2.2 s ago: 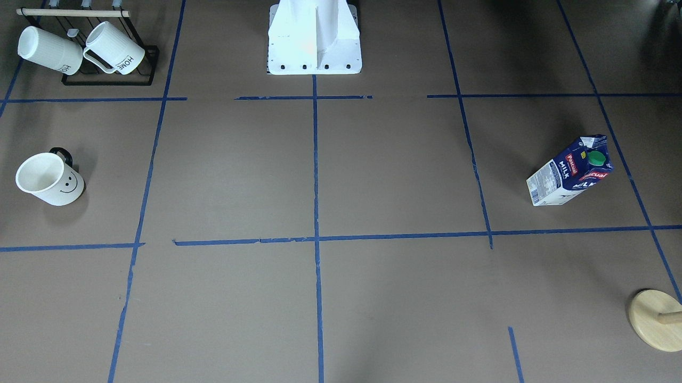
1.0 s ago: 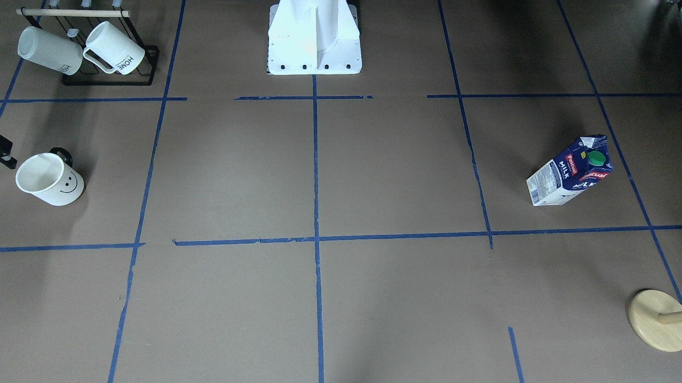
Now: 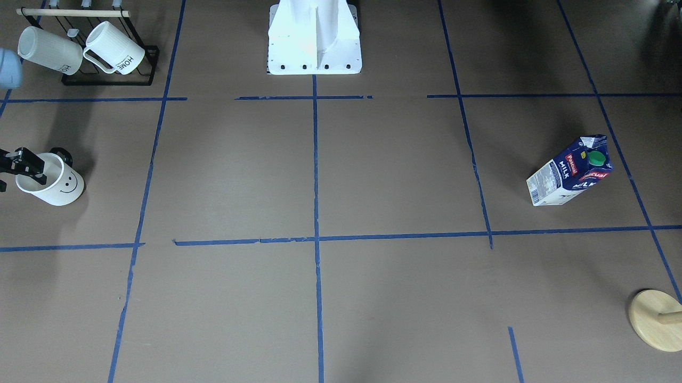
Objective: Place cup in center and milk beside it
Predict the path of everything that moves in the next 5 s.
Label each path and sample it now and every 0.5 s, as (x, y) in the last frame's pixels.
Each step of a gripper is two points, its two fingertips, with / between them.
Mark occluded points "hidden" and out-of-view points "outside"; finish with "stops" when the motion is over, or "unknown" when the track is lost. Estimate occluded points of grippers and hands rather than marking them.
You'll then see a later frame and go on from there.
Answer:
white smiley mug with black handle: (50, 178) (54, 177) (64, 176) (154, 182) (235, 187) (259, 188) (282, 188) (297, 188) stops
robot's right gripper: (53, 186)/(16, 194) (49, 190)/(30, 194) (51, 188)/(49, 188) (118, 197)/(115, 197) (221, 194)/(218, 194) (268, 194)/(265, 195) (279, 192)/(276, 192) (283, 193)/(280, 193) (298, 191)/(275, 193) (254, 195)/(208, 200) (96, 201)/(43, 215)

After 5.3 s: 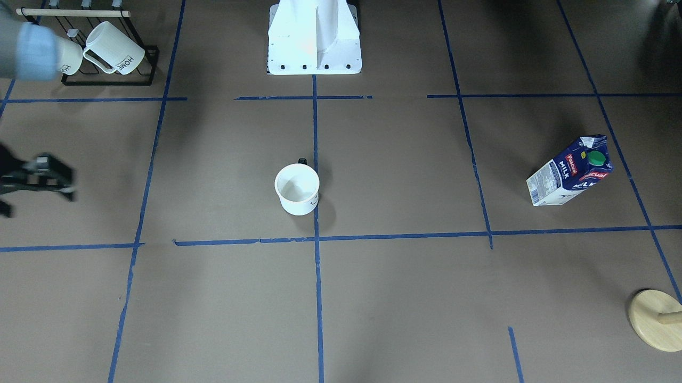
blue and white milk carton: (570, 171) (570, 171) (570, 171) (570, 171) (570, 171) (570, 172) (535, 174) (459, 176) (384, 179) (368, 178) (353, 177)
robot's left gripper: outside outside/(676, 131) (657, 141)/(613, 137) (621, 149)/(580, 150) (612, 160)/(572, 161) (607, 167)/(572, 167) (588, 172)/(570, 171) (522, 169)/(502, 169) (401, 178)/(382, 179) (360, 171)/(341, 172) (349, 178)/(330, 178)
robot's right gripper: (5, 194)/outside outside outside stops

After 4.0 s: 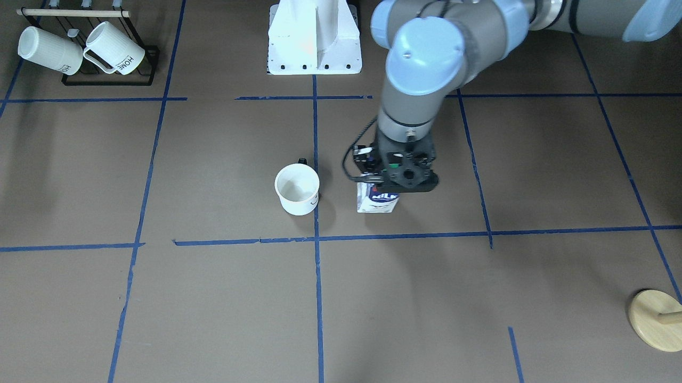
blue and white milk carton: (382, 179) (367, 178) (353, 177) (338, 176) stops
robot's left gripper: (399, 178)/(380, 179) (359, 171)/(340, 171) (348, 178)/(330, 178) (360, 179)/(321, 180) (394, 168)/(347, 168) (547, 149)/(497, 141) (681, 133)/(632, 124) outside/(664, 113) outside/(667, 114) outside/(670, 113) outside/(681, 110)

